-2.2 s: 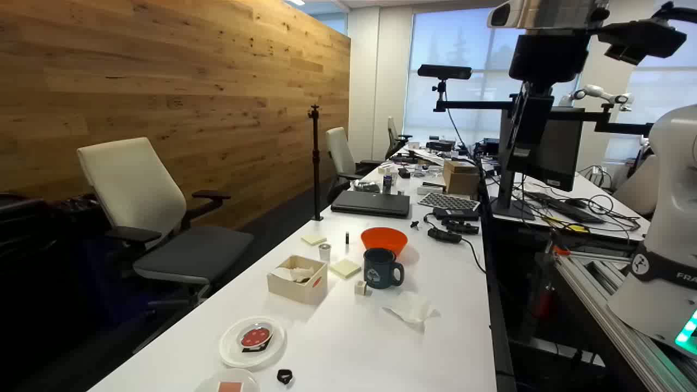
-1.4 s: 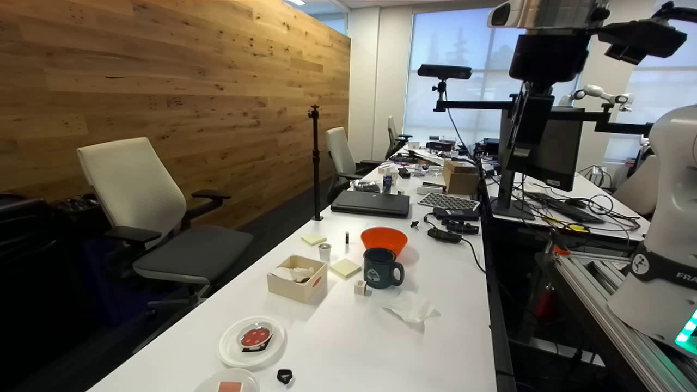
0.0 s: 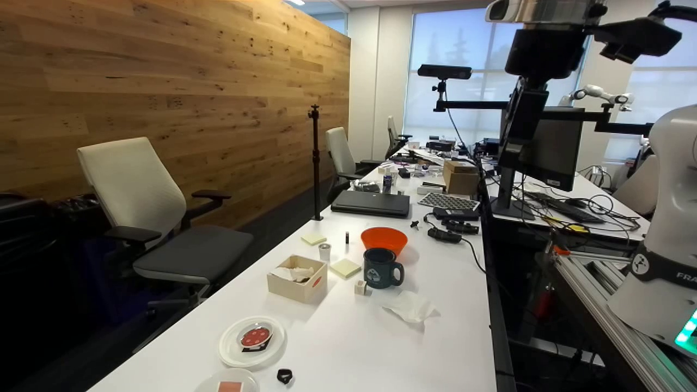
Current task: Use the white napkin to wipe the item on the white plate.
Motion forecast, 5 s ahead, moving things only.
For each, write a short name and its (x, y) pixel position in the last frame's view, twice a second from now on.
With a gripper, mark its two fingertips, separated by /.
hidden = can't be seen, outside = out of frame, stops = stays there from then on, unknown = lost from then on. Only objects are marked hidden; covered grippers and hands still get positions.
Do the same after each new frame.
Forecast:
gripper: (504, 147)/(502, 166) (446, 139)/(441, 150) (430, 194)/(425, 208) (443, 270)/(442, 297) (443, 278)/(438, 305) (433, 263)/(415, 281) (426, 280)/(402, 293) (433, 301)/(405, 311) (437, 295)/(408, 302) (427, 279)/(399, 283) (426, 284)/(398, 289)

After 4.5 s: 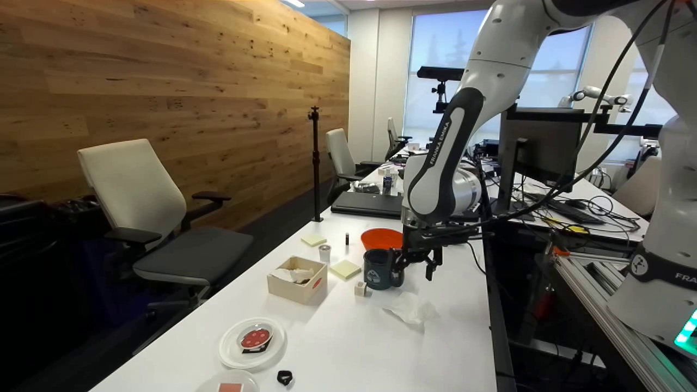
white napkin: (411, 311) (411, 311) (411, 311) (411, 311) (411, 313) (410, 312) (405, 307) (398, 301) (383, 292) (365, 283) (355, 278)
gripper: (427, 279)/(399, 283) (426, 285)/(398, 290) (421, 291)/(394, 297) (416, 294)/(388, 298) (414, 309)/(386, 313) (410, 313)/(391, 316) (403, 315)/(400, 315) (395, 312)/(395, 312) (369, 299)/(369, 299) (353, 292)/(353, 292) (344, 288)/(344, 288)

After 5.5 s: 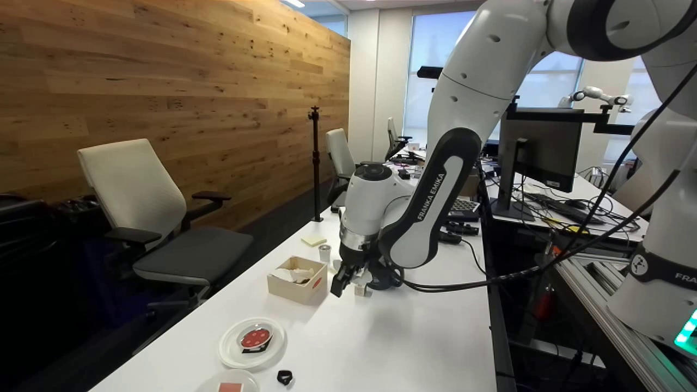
white napkin: (355, 278) (362, 309) (357, 303) (351, 294) (338, 284) (286, 273) (254, 291) (256, 301) (255, 304) stops
gripper: (345, 287)/(345, 287) (363, 329)/(363, 329) (377, 321)/(377, 321) (377, 325)/(377, 325) (328, 298)/(328, 298) (277, 289)/(277, 289) (250, 313)/(250, 313) (263, 321)/(263, 321) (258, 326)/(258, 326) stops

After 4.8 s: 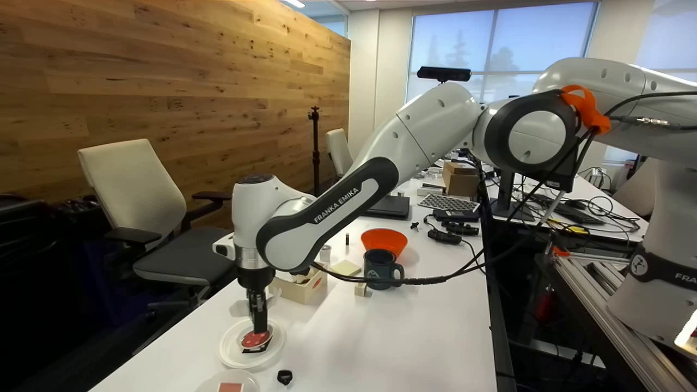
white napkin: (253, 304) (249, 309) (249, 312) (250, 327) (251, 331) (251, 333) (251, 334) (251, 343) (247, 339) (250, 331) (247, 340)
gripper: (256, 323)/(256, 323) (256, 326)/(256, 326) (256, 327)/(256, 327) (261, 340)/(261, 340) (258, 351)/(258, 351) (260, 348)/(260, 348) (263, 348)/(263, 348) (263, 357)/(263, 357) (259, 350)/(259, 350) (258, 344)/(258, 344) (255, 355)/(255, 355)

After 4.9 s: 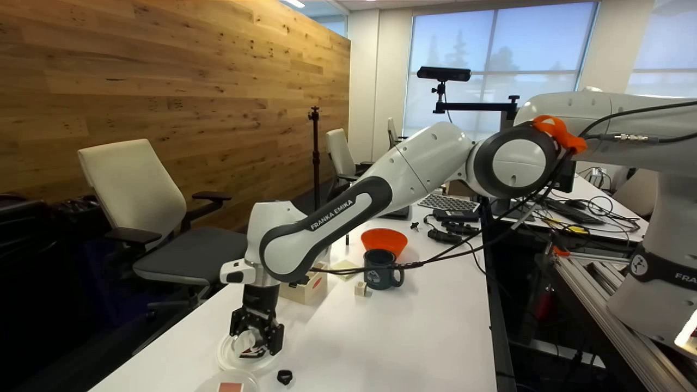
white napkin: (245, 341) (257, 336) (247, 353) (246, 362) (245, 363) (244, 354) (244, 343) (253, 355) (249, 363) (247, 360) (244, 357)
round red item with clear rim: (249, 345) (254, 342) (253, 356) stops
gripper: (254, 356)/(254, 356) (268, 345)/(268, 345) (256, 367)/(256, 367) (253, 382)/(253, 382) (258, 383)/(258, 383) (252, 378)/(252, 378) (255, 362)/(255, 362) (264, 370)/(264, 370) (259, 378)/(259, 378) (262, 364)/(262, 364) (255, 371)/(255, 371)

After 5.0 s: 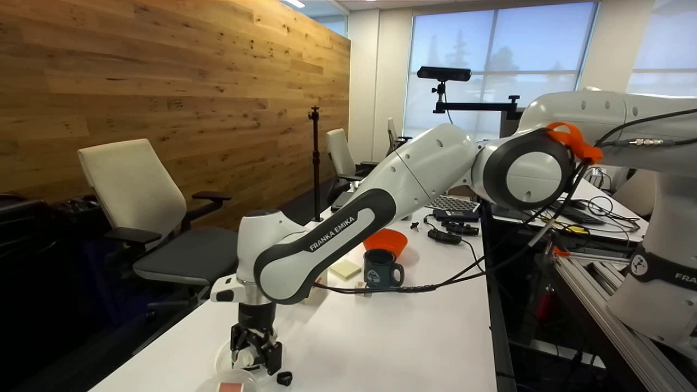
white napkin: (244, 357) (238, 344) (237, 313) (240, 291) (242, 291) (243, 288) (254, 281) (265, 287) (267, 295) (267, 304) (267, 310)
gripper: (255, 371)/(255, 371) (250, 365)/(250, 365) (243, 324)/(243, 324) (245, 306)/(245, 306) (243, 309)/(243, 309) (244, 310)/(244, 310) (253, 298)/(253, 298) (262, 305)/(262, 305) (278, 318)/(277, 318) (265, 289)/(262, 301) (250, 251)/(244, 273)

